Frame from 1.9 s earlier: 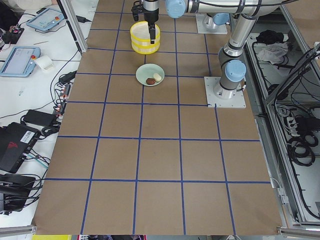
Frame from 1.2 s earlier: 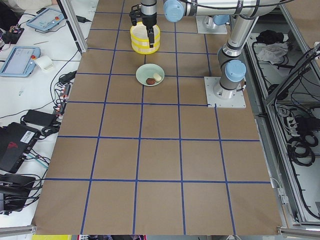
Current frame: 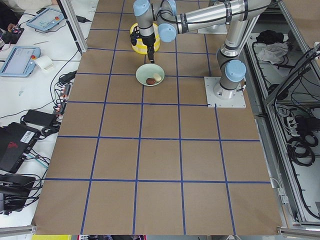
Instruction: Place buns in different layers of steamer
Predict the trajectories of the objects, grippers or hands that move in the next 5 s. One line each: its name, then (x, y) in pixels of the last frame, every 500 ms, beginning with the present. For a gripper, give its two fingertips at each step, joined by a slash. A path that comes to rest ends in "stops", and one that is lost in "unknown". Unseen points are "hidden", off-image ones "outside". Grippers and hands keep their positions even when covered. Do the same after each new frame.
robot's left gripper: (153, 62)/(153, 53) (155, 67)/(158, 57) (156, 73)/(160, 64) (152, 75)/(156, 67) (152, 77)/(155, 69) (152, 77)/(156, 69) (152, 75)/(157, 68) (150, 76)/(156, 69) (150, 76)/(156, 70) stops
robot's right gripper: (151, 1)/outside (151, 1)/outside (151, 2)/outside (151, 2)/outside (151, 2)/outside (151, 2)/outside (151, 2)/outside (150, 6)/outside (147, 20)/(147, 13) (146, 29)/(146, 23) (147, 32)/(147, 25)

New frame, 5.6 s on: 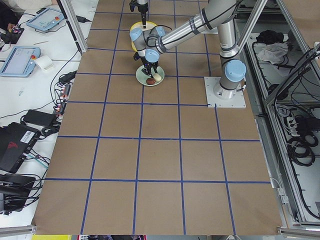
white bun: (157, 77) (154, 75) (151, 72) (149, 69) (148, 65) (146, 62) (145, 55) (144, 44) (144, 36) stops
yellow steamer layer: (145, 34) hidden hidden hidden hidden (143, 23) (143, 19) hidden hidden (151, 8) (151, 8)
robot's left gripper: (152, 78)/(157, 73) (153, 76)/(154, 75) (148, 71)/(149, 70) (144, 66)/(144, 65) (142, 62)/(143, 61) (143, 60)/(143, 60) (141, 54)/(142, 53) (141, 42)/(142, 41) (139, 34)/(140, 33) (140, 32)/(141, 31) (143, 34)/(143, 34)
robot's right gripper: (147, 32)/(147, 27) (148, 32)/(147, 28) (148, 31)/(147, 29) (147, 30)/(147, 30) (147, 29)/(147, 28) (146, 23)/(146, 23) (147, 8)/(147, 8) outside stops

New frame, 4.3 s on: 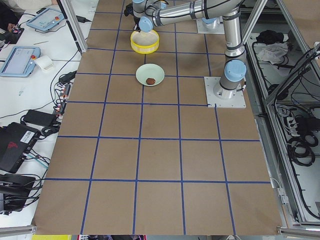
yellow steamer layer: (151, 8) (151, 8) (151, 8) (151, 8) hidden hidden (142, 21) (142, 26) (143, 31) stops
robot's left gripper: (139, 32)/(140, 31) (143, 33)/(143, 32) (143, 36)/(143, 34) (138, 40)/(143, 32) (138, 47)/(142, 39) (138, 63)/(143, 54) (146, 76)/(151, 67) (147, 80)/(152, 71) (147, 83)/(152, 75) stops
robot's right gripper: outside outside outside outside outside (147, 8)/(147, 8) (146, 21)/(146, 20) (146, 27)/(146, 26) stops

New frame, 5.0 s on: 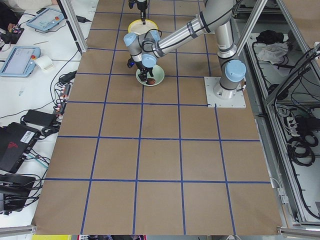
brown bun: (150, 81) (150, 80) (149, 78) (146, 74) (144, 71) (144, 70) (143, 67) (142, 63) (141, 58) (142, 49) (144, 34)
robot's left gripper: (148, 84)/(152, 77) (149, 82)/(151, 79) (147, 78)/(148, 77) (144, 73)/(144, 73) (143, 71)/(143, 71) (141, 69)/(142, 69) (141, 68)/(142, 67) (141, 67)/(141, 67) (140, 64)/(140, 64) (139, 47)/(140, 46) (142, 30)/(142, 29)
robot's right gripper: (147, 29)/(147, 28) (148, 29)/(148, 28) (148, 29)/(148, 28) (148, 29)/(148, 28) (148, 29)/(148, 28) (148, 29)/(148, 28) (148, 29)/(148, 28) (147, 29)/(148, 27) (143, 23)/(144, 17) (146, 8)/(147, 2) outside

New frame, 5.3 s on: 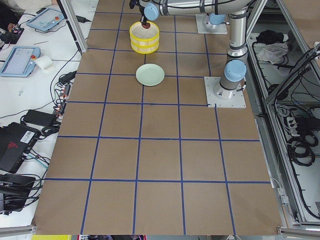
brown bun: (146, 25) (143, 27) (143, 30) (143, 32) stops
robot's left gripper: (144, 25)/(145, 24) (142, 27)/(142, 26) (141, 30)/(143, 25) (142, 31)/(146, 22) (141, 34)/(144, 25) (143, 42)/(144, 32) (146, 48)/(145, 38) (146, 51)/(145, 41) (149, 50)/(148, 40) stops

